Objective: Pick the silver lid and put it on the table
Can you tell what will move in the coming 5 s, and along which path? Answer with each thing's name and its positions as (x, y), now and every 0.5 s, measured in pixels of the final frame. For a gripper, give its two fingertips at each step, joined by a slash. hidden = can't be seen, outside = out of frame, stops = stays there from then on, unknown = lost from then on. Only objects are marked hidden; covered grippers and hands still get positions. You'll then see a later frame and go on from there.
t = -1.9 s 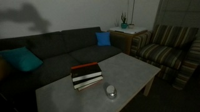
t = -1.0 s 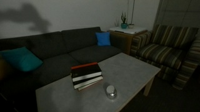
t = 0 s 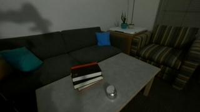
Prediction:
gripper: outside outside outside outside outside outside outside/(77, 6) (104, 19)/(88, 21) (107, 24)/(92, 25) (115, 51)/(102, 47) (117, 52)/(104, 48)

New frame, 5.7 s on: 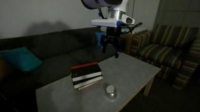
gripper: (117, 58)/(105, 53) (117, 67)/(106, 62) (117, 66)/(106, 62) (112, 75)/(104, 67) (108, 83)/(101, 73) (107, 81)/(103, 73) (107, 85)/(107, 77) (107, 86)/(107, 78) (108, 87)/(110, 80) (109, 93)/(111, 85) (116, 91)/(116, 84)

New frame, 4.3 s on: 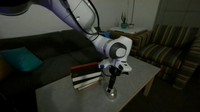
gripper: (109, 92)/(111, 85) (112, 92)/(113, 84) (121, 90)/(119, 83) (124, 89)/(119, 82) (123, 84)/(117, 78) (120, 88)/(113, 81) (117, 92)/(111, 85) (115, 94)/(109, 87) (113, 95)/(107, 88) (115, 93)/(109, 86) (116, 92)/(109, 85)

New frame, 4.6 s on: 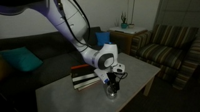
silver lid: (111, 90) (111, 90) (111, 90) (110, 90) (111, 89) (108, 89) (104, 89) (99, 92) (97, 94) (95, 93) (89, 95)
gripper: (116, 92)/(109, 85) (116, 93)/(109, 85) (115, 94)/(109, 87) (114, 94)/(109, 88) (115, 92)/(109, 87) (114, 91)/(109, 86) (108, 90)/(103, 86) (103, 95)/(98, 91) (101, 96)/(96, 92) (99, 95)/(94, 91) (93, 98)/(88, 93)

